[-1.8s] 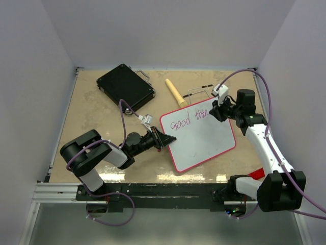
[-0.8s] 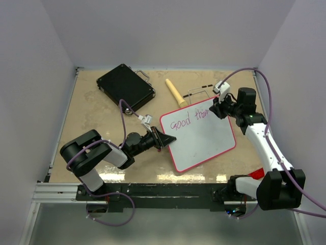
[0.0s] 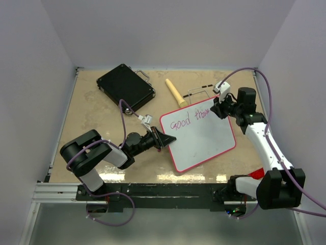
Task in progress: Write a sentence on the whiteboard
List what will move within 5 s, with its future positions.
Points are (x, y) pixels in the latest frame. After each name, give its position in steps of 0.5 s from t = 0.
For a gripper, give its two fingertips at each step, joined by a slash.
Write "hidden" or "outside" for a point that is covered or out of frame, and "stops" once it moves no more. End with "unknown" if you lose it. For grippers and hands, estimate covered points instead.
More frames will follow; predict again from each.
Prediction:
marker pen: (213, 109) (214, 112) (214, 116) (217, 111) (222, 103) (220, 108) (219, 110) (219, 111) (219, 112) (222, 108) (225, 109)
robot's right gripper: (212, 108)/(213, 107) (212, 108)/(213, 107) (212, 116)/(213, 115) (213, 112)/(214, 111) (220, 101)/(222, 100) (217, 107)/(219, 106) (217, 109)/(218, 107) (217, 109)/(218, 108) (217, 110)/(218, 109) (219, 106)/(221, 105) (223, 109)/(224, 108)

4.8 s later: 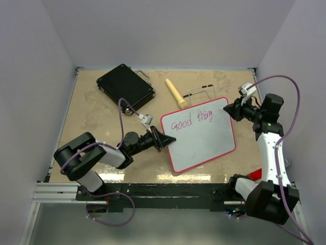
marker pen: (227, 108) (222, 110) (221, 109) (219, 110) (221, 111) (220, 110) (217, 114) (214, 117) (212, 120) (211, 120) (203, 126)
robot's right gripper: (224, 107)/(226, 106) (219, 109)/(220, 108) (218, 108)/(219, 107) (216, 109)/(218, 108) (219, 111)/(220, 110) (216, 114)/(217, 113) (216, 109)/(217, 108) (211, 117)/(212, 115) (210, 119)/(211, 117) (209, 119)/(210, 118) (200, 126)/(200, 124)

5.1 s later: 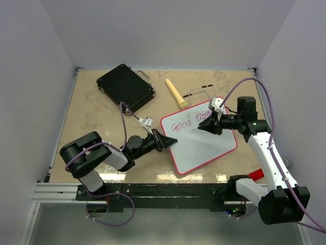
marker pen: (202, 127) (197, 130) (193, 131) (193, 128) (193, 128) (193, 129) (194, 131) (195, 128) stops
robot's right gripper: (199, 126)/(199, 124) (196, 128)/(196, 126) (190, 130)/(190, 128) (190, 127)/(191, 126) (189, 127)/(190, 125) (188, 130)/(189, 128) (190, 130)/(190, 128) (193, 127)/(194, 125) stops

